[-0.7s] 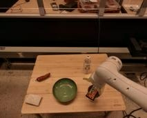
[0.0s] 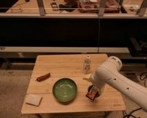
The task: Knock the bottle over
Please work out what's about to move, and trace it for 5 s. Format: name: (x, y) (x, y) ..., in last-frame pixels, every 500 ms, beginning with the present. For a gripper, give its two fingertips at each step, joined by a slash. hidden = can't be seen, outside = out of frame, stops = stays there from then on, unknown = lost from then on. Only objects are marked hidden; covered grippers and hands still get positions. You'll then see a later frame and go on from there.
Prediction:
robot's right gripper: (101, 90)/(86, 77) (101, 90)/(86, 77) (101, 90)/(86, 77) (101, 90)/(86, 77) (102, 89)/(87, 75) (108, 71)/(97, 59) (108, 65)/(105, 60) (108, 65)/(105, 60) (102, 56)/(99, 52) (101, 56)/(98, 52) (98, 54)/(95, 50)

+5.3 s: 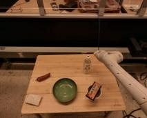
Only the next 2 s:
clear plastic water bottle: (87, 65) (87, 65) (87, 65) (82, 68) (67, 80)
robot's right gripper: (97, 54)/(95, 51) (98, 55)/(95, 51) (97, 56)/(94, 52) (90, 60)/(87, 57) (76, 72)/(73, 70)

